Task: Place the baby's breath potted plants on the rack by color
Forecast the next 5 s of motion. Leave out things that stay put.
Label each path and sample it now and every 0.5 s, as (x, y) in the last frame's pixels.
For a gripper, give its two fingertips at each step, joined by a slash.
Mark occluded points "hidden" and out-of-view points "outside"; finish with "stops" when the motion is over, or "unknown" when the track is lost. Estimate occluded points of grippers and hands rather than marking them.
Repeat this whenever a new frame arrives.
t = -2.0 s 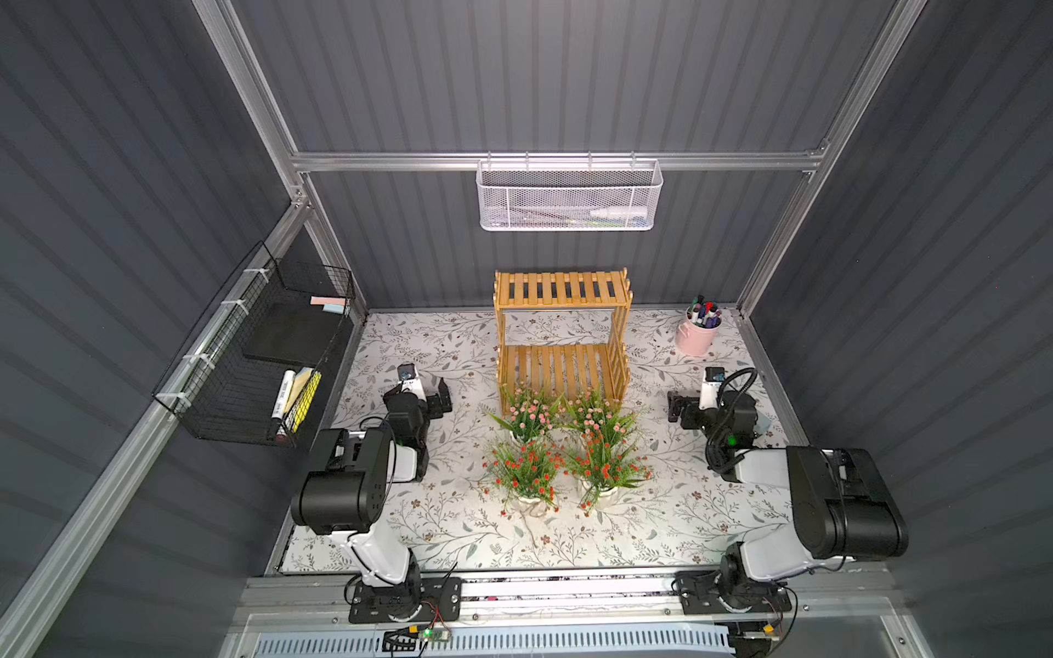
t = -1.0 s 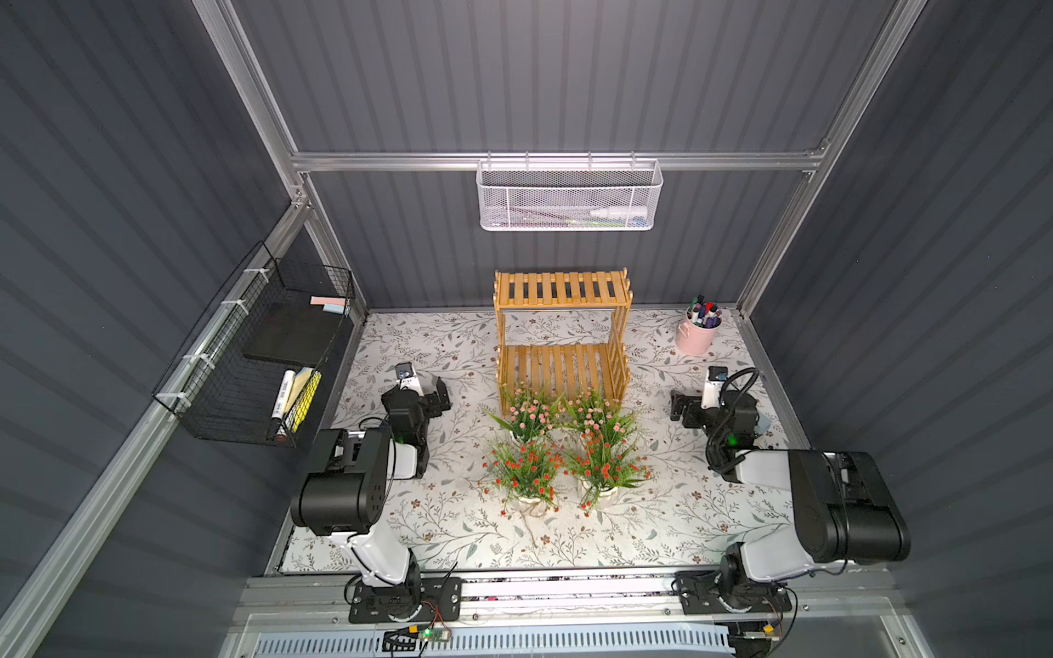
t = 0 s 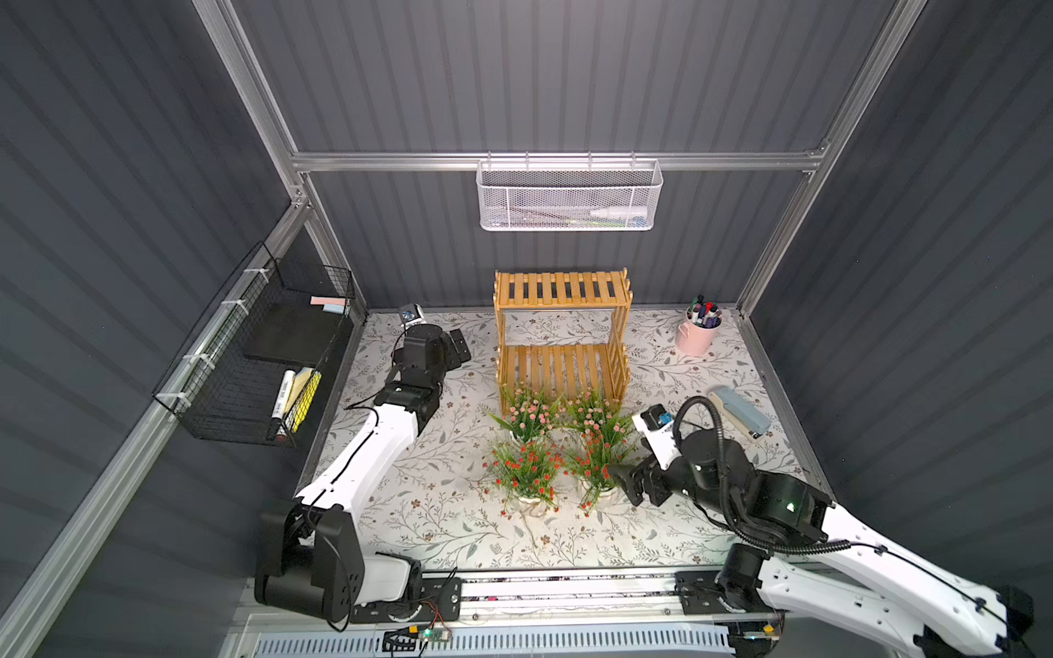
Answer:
red-flowered potted plant: (605, 472) (605, 472) (605, 472) (602, 470) (600, 469) (595, 468) (592, 467) (596, 466) (611, 451) (610, 387) (602, 286)
robot's right gripper: (608, 466)/(640, 440) (606, 532)/(639, 500) (602, 541)/(636, 515) (596, 508)/(630, 483) (589, 490)/(622, 465) (579, 484)/(610, 458) (573, 479)/(603, 454) (576, 479)/(606, 454) (594, 468)/(626, 444) (596, 406)/(634, 385) (582, 299)/(620, 282)

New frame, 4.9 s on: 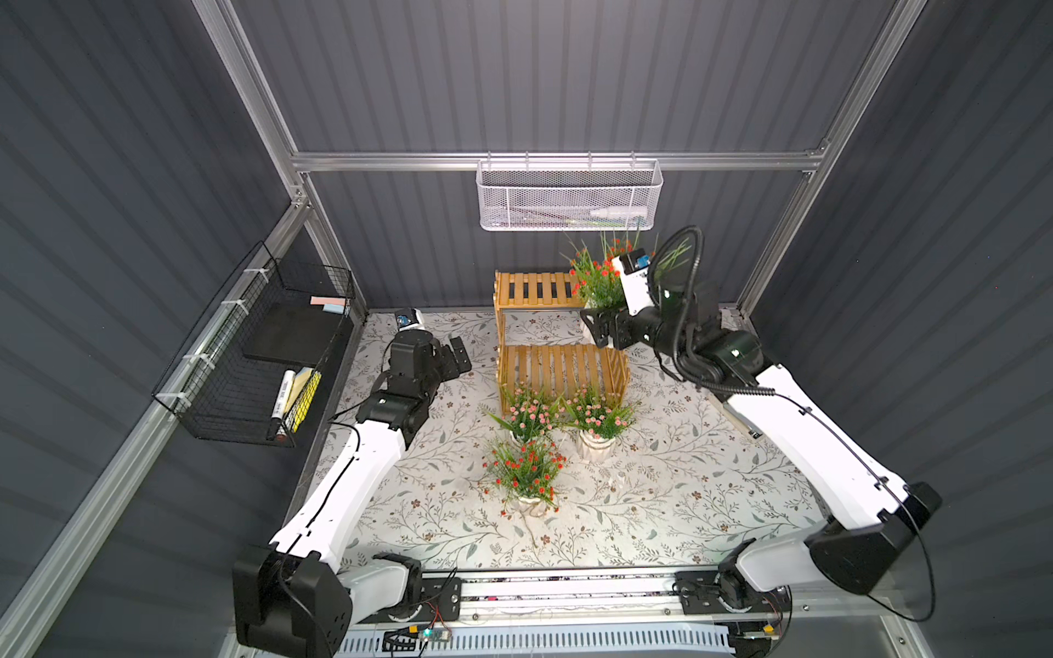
red-flowered potted plant: (604, 291) (593, 264) stops
robot's left gripper: (419, 355)/(461, 342) (416, 353)/(460, 340) (416, 353)/(460, 340) (416, 354)/(460, 341) (416, 357)/(460, 344) (423, 358)/(465, 347) (433, 352)/(475, 342) (481, 388)/(524, 385) (511, 455)/(557, 461) (515, 516)/(563, 525) (501, 535)/(546, 548)
robot's right gripper: (584, 314)/(622, 296) (574, 269)/(608, 254) (571, 266)/(603, 251) (570, 270)/(602, 256) (570, 270)/(604, 255) (576, 271)/(612, 255) (594, 316)/(632, 296) (601, 404)/(635, 382) (602, 403)/(638, 382) (601, 408)/(637, 387) (592, 409)/(627, 389)

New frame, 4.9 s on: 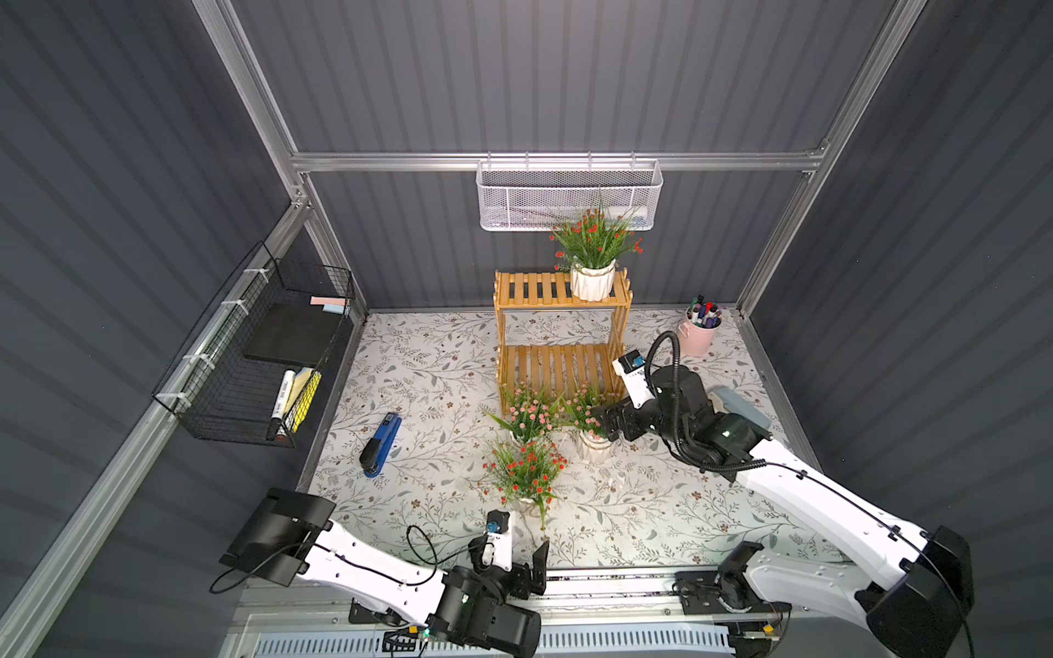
red-flowered potted plant: (528, 475) (528, 475) (528, 474) (525, 470) (523, 463) (523, 459) (518, 461) (514, 460) (505, 456) (495, 444) (489, 413)
robot's left gripper: (503, 533)/(548, 544) (507, 524)/(551, 535) (510, 497)/(553, 508) (507, 479)/(550, 489) (504, 465)/(546, 474) (508, 460)/(547, 469) (504, 462)/(544, 470) (501, 463)/(542, 469) (496, 465)/(537, 470) (484, 454)/(528, 455) (474, 431)/(519, 428)

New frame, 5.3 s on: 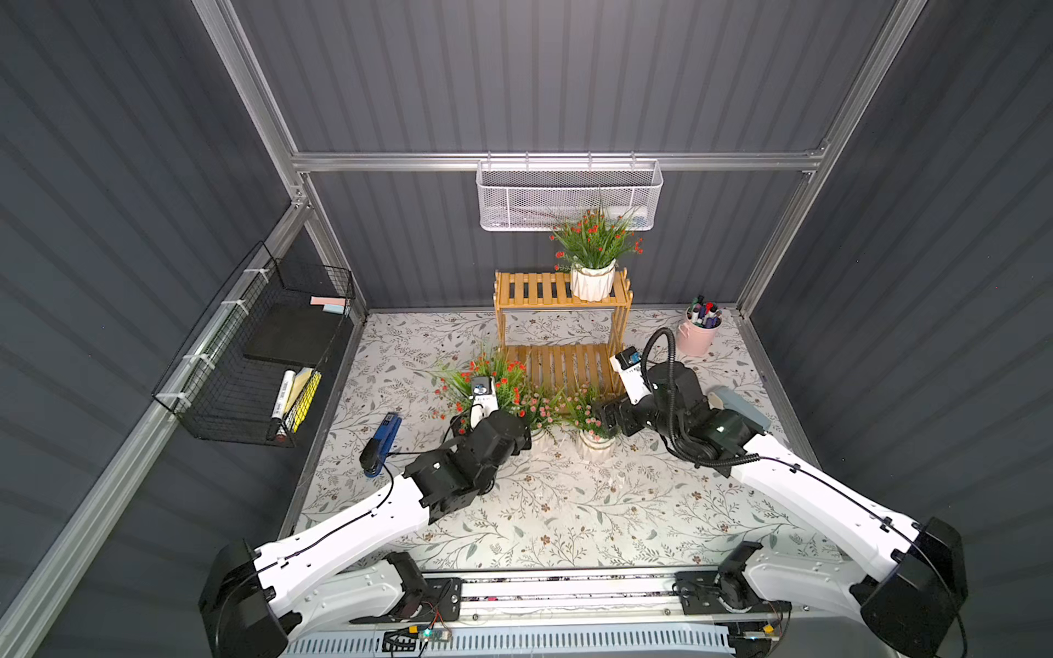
red-flowered potted plant: (485, 396) (497, 353) (505, 299) (520, 255) (522, 247) stops
robot's left gripper: (477, 414)/(522, 412) (485, 384)/(530, 385) (495, 327)/(542, 330) (504, 280)/(550, 284) (505, 265)/(547, 270) (511, 266)/(552, 272) (512, 264)/(554, 271) (509, 257)/(552, 265) (498, 266)/(543, 275) (478, 308)/(523, 317) (499, 412)/(542, 424)

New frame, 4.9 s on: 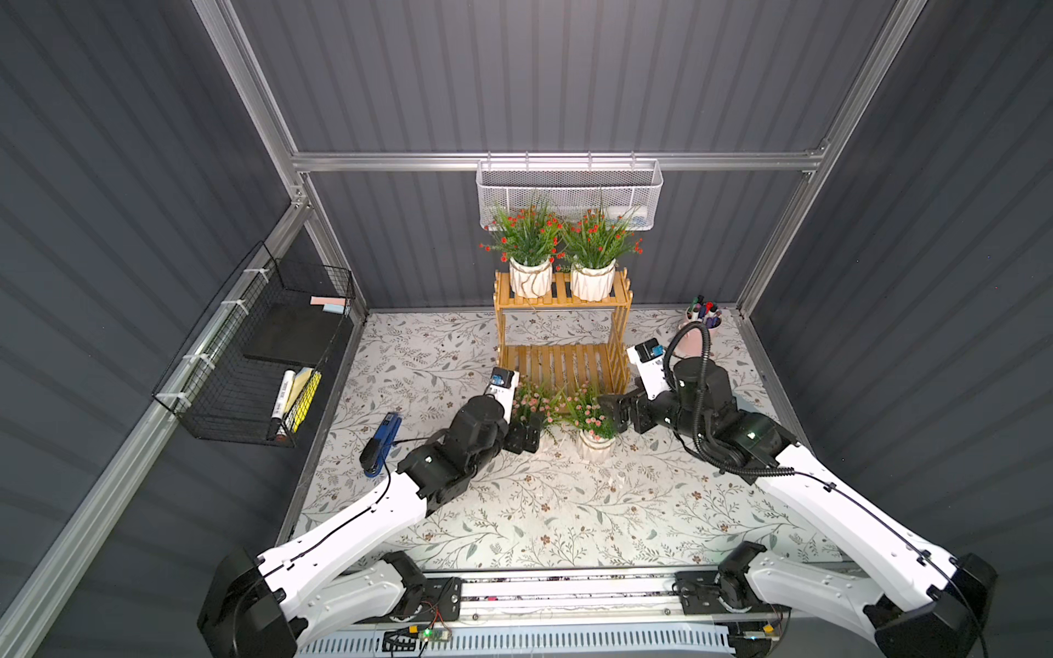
pink-flowered potted plant: (528, 415) (528, 415) (528, 415) (528, 415) (533, 415) (535, 413) (535, 405) (541, 378) (537, 361) stops
robot's left gripper: (500, 400)/(542, 412) (512, 447)/(552, 461) (516, 452)/(556, 465) (508, 435)/(548, 443) (516, 426)/(555, 434) (518, 423)/(555, 430) (521, 420)/(557, 430) (528, 392)/(565, 399) (519, 374)/(554, 379) (522, 369)/(557, 374) (519, 362)/(557, 365)

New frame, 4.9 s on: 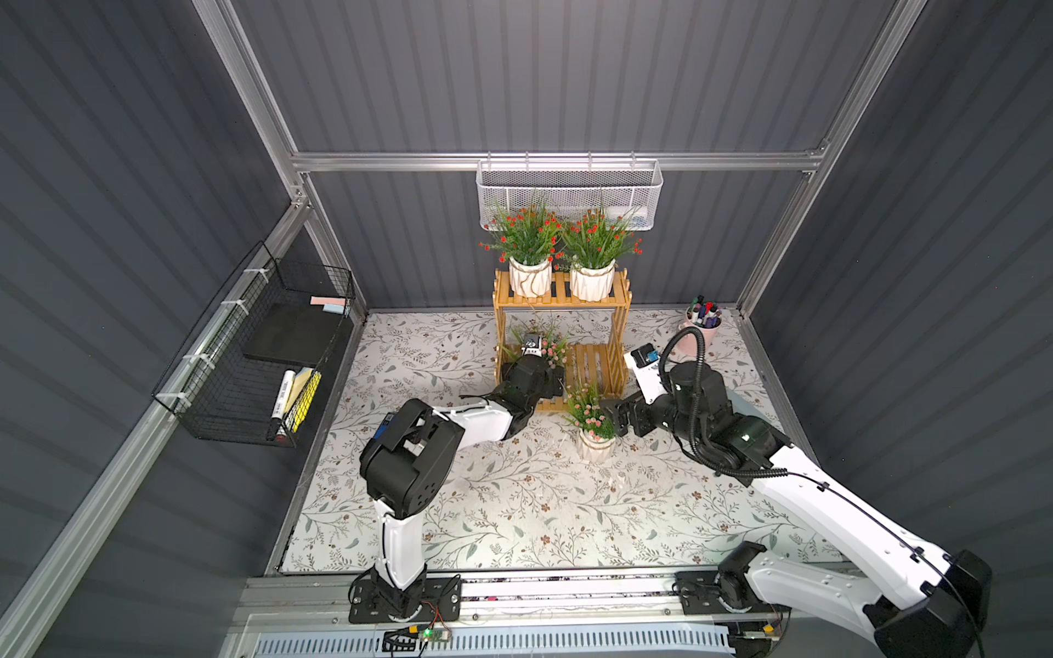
pink-flowered potted plant: (597, 423) (597, 423) (597, 423) (597, 423) (595, 421) (591, 419) (588, 416) (583, 414) (580, 413) stops
robot's left gripper: (519, 364)/(557, 367) (516, 350)/(556, 350) (498, 367)/(540, 368) (493, 393)/(534, 393) (491, 397)/(532, 397) (486, 400)/(528, 400) stops
robot's right gripper: (600, 402)/(635, 381) (604, 409)/(638, 387) (599, 452)/(630, 430) (593, 486)/(624, 465) (587, 463)/(618, 444) (582, 452)/(612, 432) (577, 442)/(607, 422) (571, 439)/(597, 418) stops

